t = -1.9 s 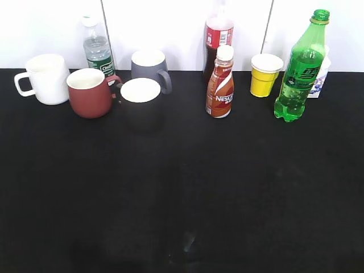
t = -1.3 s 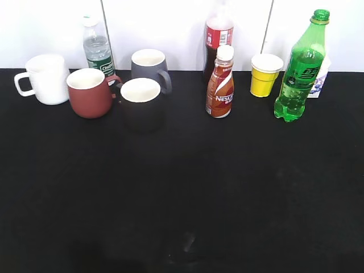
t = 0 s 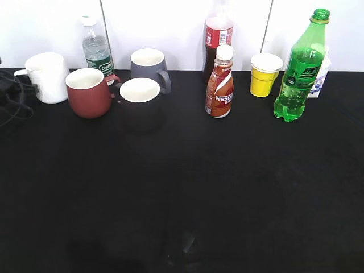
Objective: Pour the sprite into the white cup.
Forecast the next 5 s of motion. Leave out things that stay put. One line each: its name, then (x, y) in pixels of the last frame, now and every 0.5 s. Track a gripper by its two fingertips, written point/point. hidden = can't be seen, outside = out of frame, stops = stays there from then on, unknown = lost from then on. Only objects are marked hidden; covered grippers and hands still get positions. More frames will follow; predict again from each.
white mug: (46, 77) (26, 67) (84, 66) (101, 68) (105, 68) (106, 70) (112, 80) (120, 93) (123, 102) (122, 109) (121, 104)
green sprite bottle: (302, 69) (302, 69) (302, 69) (303, 69) (302, 66) (318, 27) (275, 25) (216, 35) (191, 41) (192, 43) (196, 34)
robot's left gripper: (8, 78)/(28, 78) (2, 68)/(5, 68) (50, 44)/(53, 44) (77, 47)/(80, 48) (77, 47)/(80, 48) (77, 49)/(81, 50) (89, 63)/(92, 64) (105, 67)/(108, 69) (105, 69)/(108, 71) (103, 80)/(106, 82) (103, 81)/(106, 83)
robot's right gripper: outside outside outside (305, 98)/(338, 95) (278, 87)/(303, 83) (288, 74)/(307, 69) (195, 23)/outside (207, 33)/(211, 6) (211, 30)/(213, 4) stops

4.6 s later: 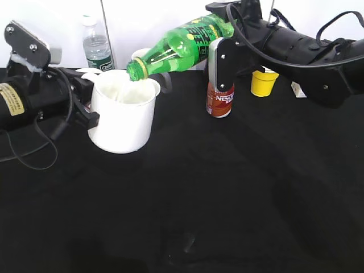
white mug: (122, 110) (121, 101) (120, 92) (92, 69) (25, 33) (48, 74) (51, 78) stops
green sprite bottle: (192, 43) (197, 30) (202, 16) (211, 5) (226, 1) (227, 1) (247, 12) (313, 53) (303, 66) (303, 69) (303, 69)
robot's left gripper: (103, 80)/(106, 82) (103, 81)/(106, 83) (104, 80)/(107, 82) (86, 49)/(89, 50) outside (27, 71)/(30, 71) (4, 86)/(20, 84) (20, 70)/(38, 71) (20, 74)/(39, 75) (38, 131)/(60, 133) outside
robot's right gripper: (212, 28)/(213, 3) (212, 27)/(213, 1) (212, 27)/(214, 1) (202, 7)/outside (202, 2)/outside (202, 0)/outside outside (286, 78)/(304, 77) (275, 82)/(299, 79) (300, 102)/(329, 99) outside

